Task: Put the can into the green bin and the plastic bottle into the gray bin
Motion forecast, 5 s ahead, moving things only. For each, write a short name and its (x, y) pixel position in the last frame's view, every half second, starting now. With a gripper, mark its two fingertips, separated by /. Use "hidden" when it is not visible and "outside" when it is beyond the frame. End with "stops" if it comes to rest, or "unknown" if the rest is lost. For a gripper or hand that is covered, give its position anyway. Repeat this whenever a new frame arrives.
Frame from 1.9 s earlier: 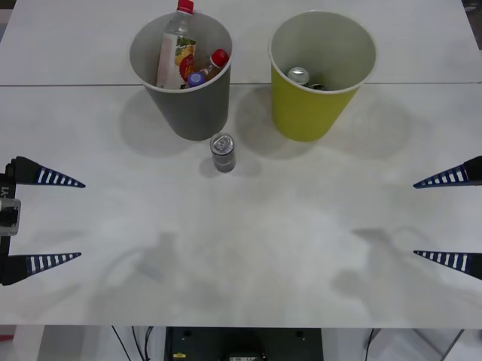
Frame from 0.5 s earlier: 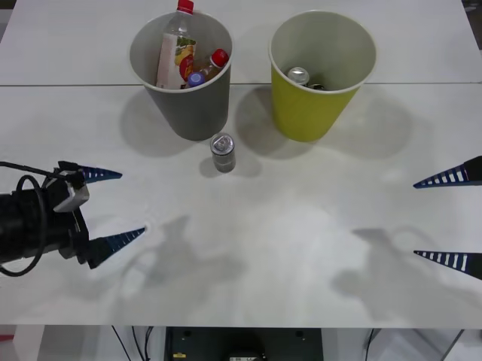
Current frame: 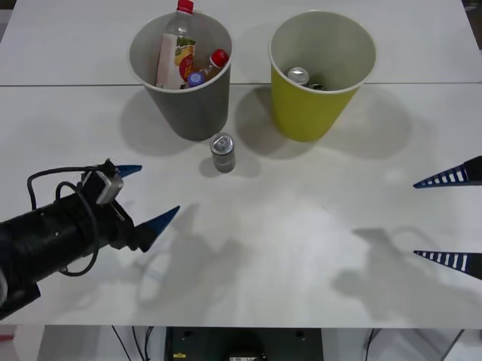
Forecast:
slim silver and black can: (223, 153) (223, 153) (223, 153) (223, 153) (223, 153) (223, 153) (223, 153) (224, 153) (225, 154) (226, 155) (214, 156)
robot's left gripper: (177, 206)/(142, 170) (201, 199)/(162, 171) (217, 193)/(176, 171) (227, 188)/(186, 170) (237, 181)/(196, 164) (245, 170)/(206, 153) (249, 161)/(210, 145) (252, 156)/(214, 140) (240, 150)/(226, 144) (234, 147)/(232, 146) (227, 153)/(224, 152)

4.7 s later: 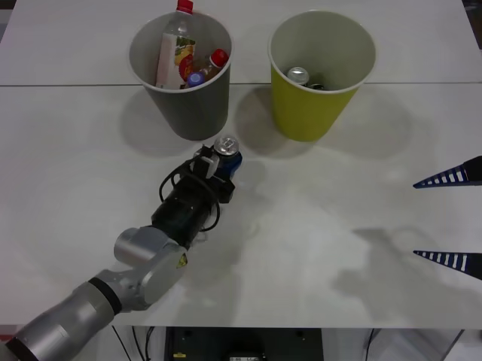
slim silver and black can: (227, 155) (202, 157) (178, 158) (161, 159) (177, 135) (232, 75) (293, 29) (338, 12) (345, 15) (342, 32) hidden
robot's left gripper: (232, 148)/(230, 147) (219, 162)/(217, 160) (188, 167)/(187, 165) (164, 162)/(162, 159) (177, 151)/(175, 148) (238, 70)/(237, 67) (312, 10)/(309, 7) (349, 4)/(347, 2) outside outside (334, 13)/outside

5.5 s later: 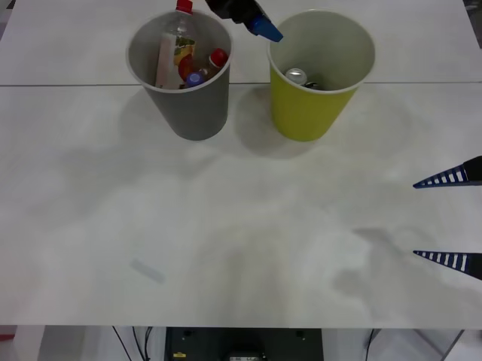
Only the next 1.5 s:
robot's left gripper: (275, 31)/outside (206, 81)/(181, 31) (148, 126)/(128, 70) (107, 175)/(98, 114)

